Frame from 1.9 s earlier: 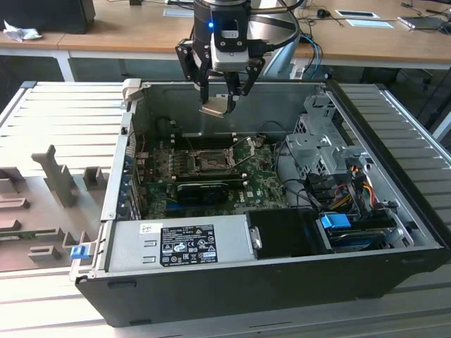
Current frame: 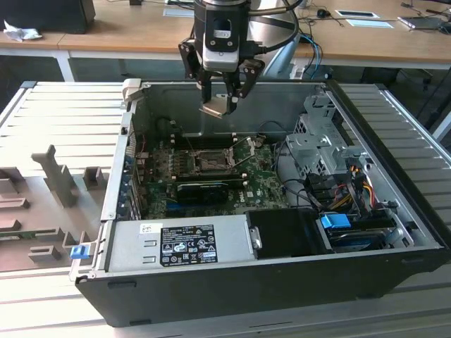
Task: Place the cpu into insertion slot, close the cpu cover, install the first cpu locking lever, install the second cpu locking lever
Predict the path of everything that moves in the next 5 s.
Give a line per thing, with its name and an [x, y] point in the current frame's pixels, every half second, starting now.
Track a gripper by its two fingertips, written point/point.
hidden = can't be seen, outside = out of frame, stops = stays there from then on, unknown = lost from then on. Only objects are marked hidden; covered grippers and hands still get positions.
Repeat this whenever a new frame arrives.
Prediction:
gripper: [230, 119]/[209, 110] [230, 119]/[210, 110] [230, 119]/[210, 110] [230, 120]/[211, 110] [230, 120]/[211, 110] [230, 121]/[212, 110] [230, 122]/[214, 110] [230, 122]/[214, 110] [229, 124]/[216, 110] stops

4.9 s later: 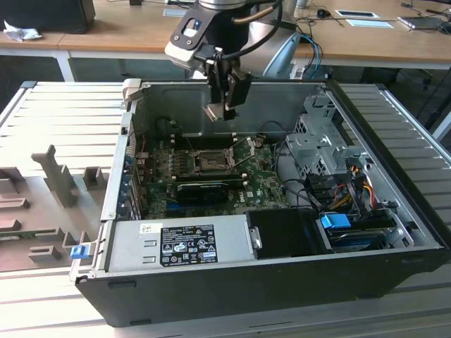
square silver CPU chip: [221, 111] [221, 112] [221, 114] [221, 115] [221, 116] [221, 118] [221, 120] [221, 122] [221, 124] stops
gripper: [229, 126]/[218, 112] [228, 128]/[219, 113] [228, 129]/[219, 114] [228, 130]/[219, 115] [227, 131]/[220, 116] [226, 134]/[221, 118] [226, 137]/[221, 121] [226, 138]/[221, 123] [226, 139]/[221, 124] stops

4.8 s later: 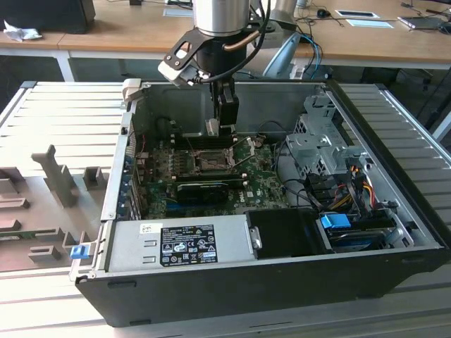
square silver CPU chip: [221, 127] [221, 128] [221, 129] [221, 131] [220, 133] [220, 135] [220, 138] [219, 141] [219, 144] [219, 148] [219, 150]
gripper: [226, 142]/[221, 127] [226, 144]/[221, 129] [225, 145]/[221, 130] [225, 146]/[221, 131] [225, 147]/[221, 132] [225, 149]/[221, 133] [225, 152]/[221, 136] [224, 156]/[220, 140] [223, 160]/[221, 144] [223, 164]/[221, 148] [223, 165]/[220, 150]

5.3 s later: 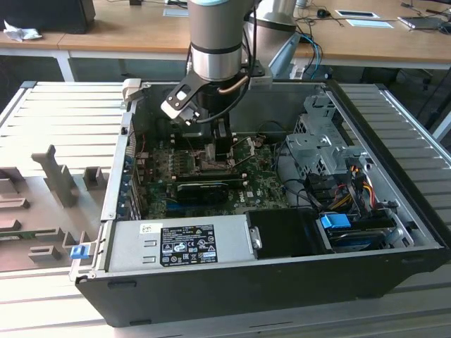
square silver CPU chip: [218, 151] [217, 152] [216, 152] [215, 152] [214, 153] [213, 154] [212, 157] stops
gripper: [223, 166]/[219, 151] [222, 165]/[219, 150] [220, 166]/[217, 151] [218, 166]/[215, 151] [217, 166]/[214, 152] [216, 168]/[213, 154] [215, 170]/[213, 156] stops

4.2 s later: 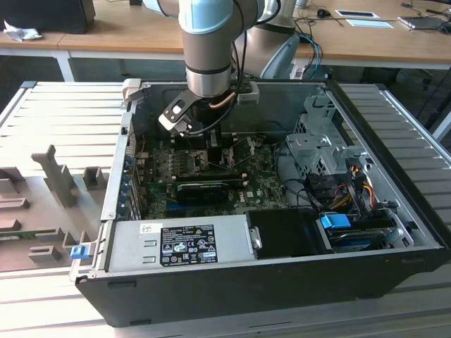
gripper: [216, 173]/[214, 158] [216, 173]/[214, 159] [216, 174]/[214, 158] [216, 174]/[214, 158] [216, 172]/[214, 155] [216, 169]/[214, 158] [215, 162]/[215, 162] [215, 161]/[215, 160] [215, 160]/[215, 160] [215, 159]/[215, 159] [220, 159]/[220, 159]

